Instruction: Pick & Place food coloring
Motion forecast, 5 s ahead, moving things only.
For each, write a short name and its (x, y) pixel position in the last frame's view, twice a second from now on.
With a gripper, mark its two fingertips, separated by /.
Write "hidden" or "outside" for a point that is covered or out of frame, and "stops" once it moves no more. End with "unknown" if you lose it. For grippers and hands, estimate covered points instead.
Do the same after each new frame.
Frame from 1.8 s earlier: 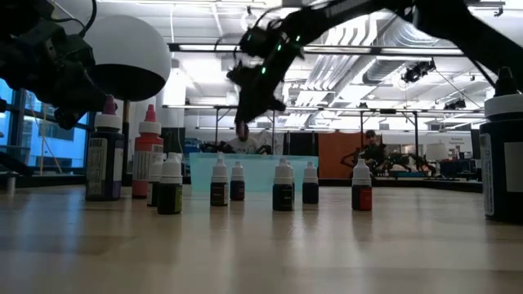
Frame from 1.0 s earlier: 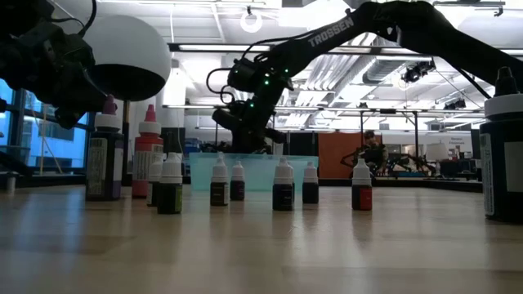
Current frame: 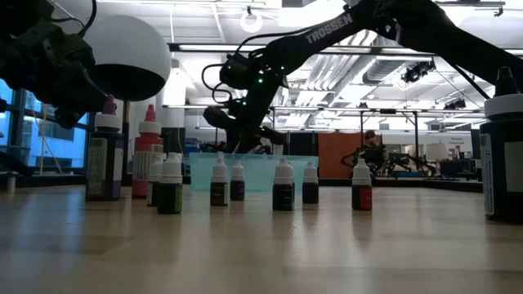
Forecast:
right gripper: (223, 158)/(231, 160) (224, 160)/(234, 162) (222, 159)/(235, 161) (219, 148)/(228, 151) (238, 103)/(246, 107) (288, 74)/(293, 78) (332, 102)/(338, 105) (364, 119)/(372, 125) (360, 123)/(362, 132) (360, 125)/(358, 139) (368, 153)/(371, 170)

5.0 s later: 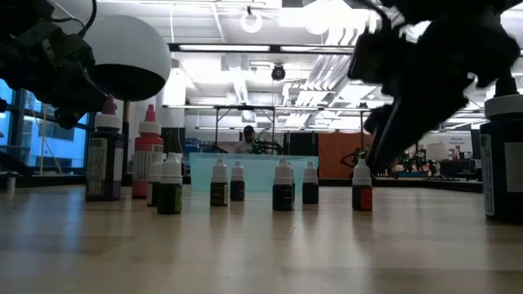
small red-label dropper bottle: (362, 186) (362, 186) (363, 186) (356, 171) (310, 102) (285, 106) (261, 128) hidden hidden hidden hidden
right gripper: (368, 153)/(371, 170) (360, 163)/(366, 182) (362, 172)/(367, 183) (356, 159)/(359, 168) (308, 95)/(313, 98) (282, 102)/(288, 105) (251, 135)/(259, 137) (235, 162)/(243, 163) (235, 168)/(243, 170) (234, 171)/(242, 173) (231, 173)/(239, 174)

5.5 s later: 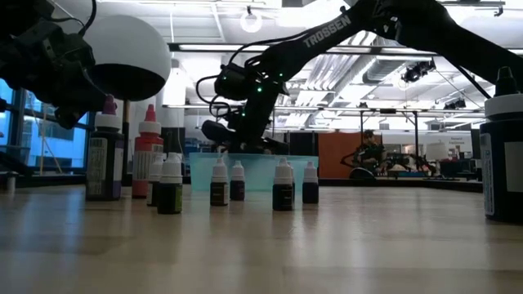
left gripper: (110, 105)/(103, 103) (110, 105)/(103, 103) (110, 105)/(103, 103) (110, 105)/(103, 103) (110, 105)/(103, 103) (110, 105)/(103, 103) (110, 105)/(103, 103) (110, 104)/(103, 103) (111, 101)/(104, 99) (115, 94)/(107, 94) (115, 93)/(108, 92)
right gripper: (229, 174)/(237, 176) (226, 176)/(238, 178) (224, 165)/(243, 168) (238, 118)/(253, 123) (275, 69)/(286, 78) (327, 30)/(336, 42) (355, 8)/(364, 21) outside outside outside (461, 42)/(472, 60)

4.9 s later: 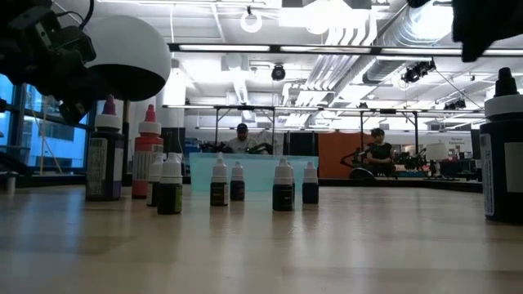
large black food coloring bottle: (506, 154) (506, 154) (506, 154) (506, 154) (506, 154) (507, 149) (474, 99) (392, 57) (299, 42) (255, 86) (283, 136)
right gripper: (458, 42)/(468, 62) (475, 44)/(489, 52) (491, 73)/(507, 73) (488, 96)/(518, 93) (489, 108)/(519, 104) (497, 109)/(513, 103) (467, 62)/(490, 54) (393, 25)/(412, 24) (309, 20)/(319, 29) (262, 69)/(273, 77) (282, 116)/(291, 117)

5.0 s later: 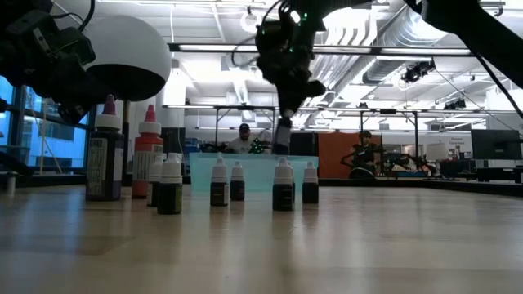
large black food coloring bottle: (283, 136) (295, 145) (296, 148) (297, 150) (298, 154) (298, 158) stops
right gripper: (282, 116)/(291, 117) (291, 131)/(301, 130) (291, 133)/(302, 132) (292, 136)/(303, 135) (292, 139)/(305, 139) (293, 144)/(307, 143) (294, 145)/(308, 145) (292, 148)/(309, 148) (287, 149)/(309, 149) (292, 128)/(308, 131) (301, 72)/(313, 80)

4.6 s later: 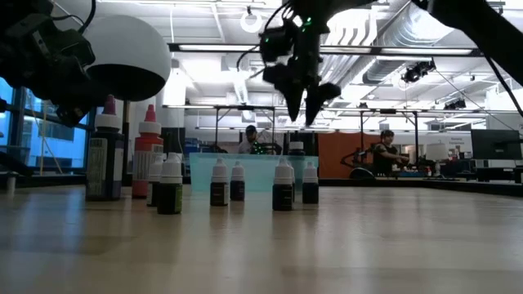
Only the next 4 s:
right gripper: (293, 123)/(308, 127) (302, 60)/(314, 68) outside outside outside outside outside outside (502, 83)/(521, 78)

